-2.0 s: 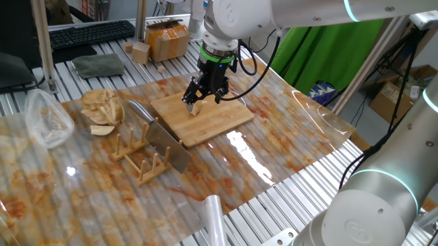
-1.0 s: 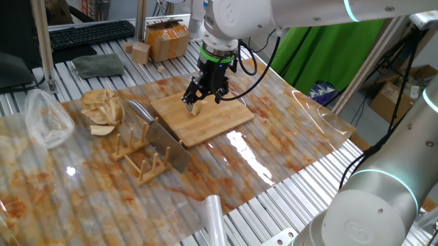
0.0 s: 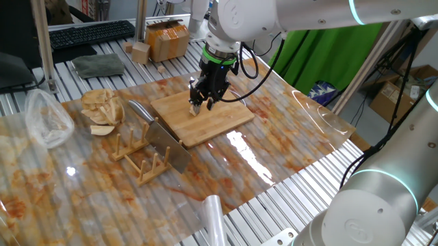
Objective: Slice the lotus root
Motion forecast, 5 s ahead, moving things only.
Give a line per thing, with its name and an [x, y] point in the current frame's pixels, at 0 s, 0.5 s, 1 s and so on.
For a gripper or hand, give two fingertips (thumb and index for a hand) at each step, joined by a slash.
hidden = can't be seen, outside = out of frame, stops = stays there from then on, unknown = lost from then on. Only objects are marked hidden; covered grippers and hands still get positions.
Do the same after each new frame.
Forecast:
gripper: [195, 111]/[208, 108] [201, 110]/[201, 110] [197, 112]/[198, 112] [186, 115]/[192, 114] [173, 115]/[184, 114] [166, 119]/[178, 116] [161, 123]/[172, 120] [158, 125]/[169, 122] [156, 129]/[167, 125] stops

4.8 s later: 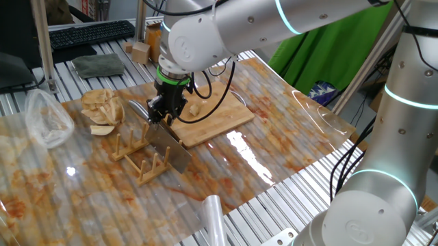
gripper: [156, 128]/[167, 125] [156, 128]/[167, 125] [156, 128]/[167, 125] [153, 128]/[169, 124] [156, 128]/[167, 125] [156, 129]/[167, 126] [155, 133]/[166, 130] [154, 136]/[165, 133] [154, 137]/[165, 134] [153, 139]/[164, 135] [153, 140]/[163, 137]

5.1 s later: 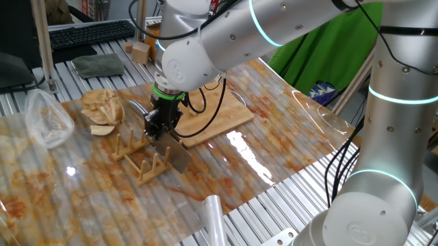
steel cleaver: [162, 139] [162, 139] [162, 139] [162, 139] [162, 139] [162, 140] [161, 140] [161, 140] [159, 140] [159, 136] [163, 129]
gripper: [153, 140]/[163, 137] [153, 142]/[163, 138] [151, 142]/[162, 139] [151, 143]/[162, 139] [153, 142]/[158, 140] [154, 142]/[157, 141] [154, 141]/[155, 141] [155, 141]/[155, 141] [154, 141]/[155, 141] [153, 136]/[153, 136] [157, 129]/[157, 129]

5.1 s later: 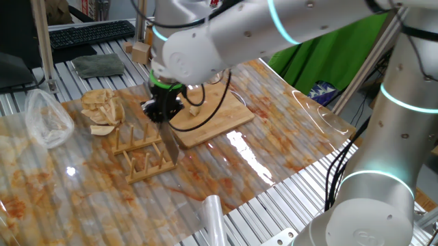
steel cleaver: [164, 128] [166, 118] [172, 109] [178, 100] [183, 97] [192, 95] [199, 92] [207, 89] stops
gripper: [158, 127]/[159, 127] [160, 116]/[160, 116] [168, 105]/[169, 105] [171, 99]/[172, 99] [176, 95]/[176, 95] [184, 93]/[184, 93] [192, 89]/[193, 89] [198, 87]/[198, 87] stops

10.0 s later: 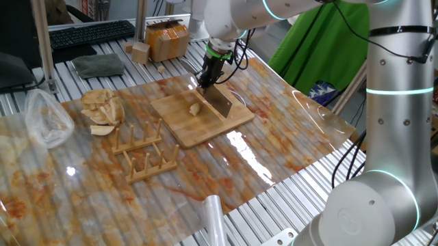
steel cleaver: [211, 93] [210, 91] [210, 89] [214, 86] [216, 85] [217, 86] [214, 87] [212, 87] [209, 88] [202, 91] [197, 93]
small lotus root piece: [196, 109] [196, 109] [196, 109] [195, 109] [194, 109] [188, 110] stops
human hand: outside outside outside [116, 42]/[120, 50] [170, 87]/[176, 93] [185, 107]/[191, 112] [156, 50]/[164, 56] outside outside outside outside
gripper: [202, 91]/[202, 91] [200, 89]/[201, 89] [203, 87]/[203, 87] [207, 85]/[207, 85] [207, 84]/[208, 84] [209, 86]/[209, 85] [206, 86]/[206, 86] [205, 87]/[205, 87] [202, 88]/[203, 88] [194, 92]/[194, 92] [187, 94]/[188, 94]

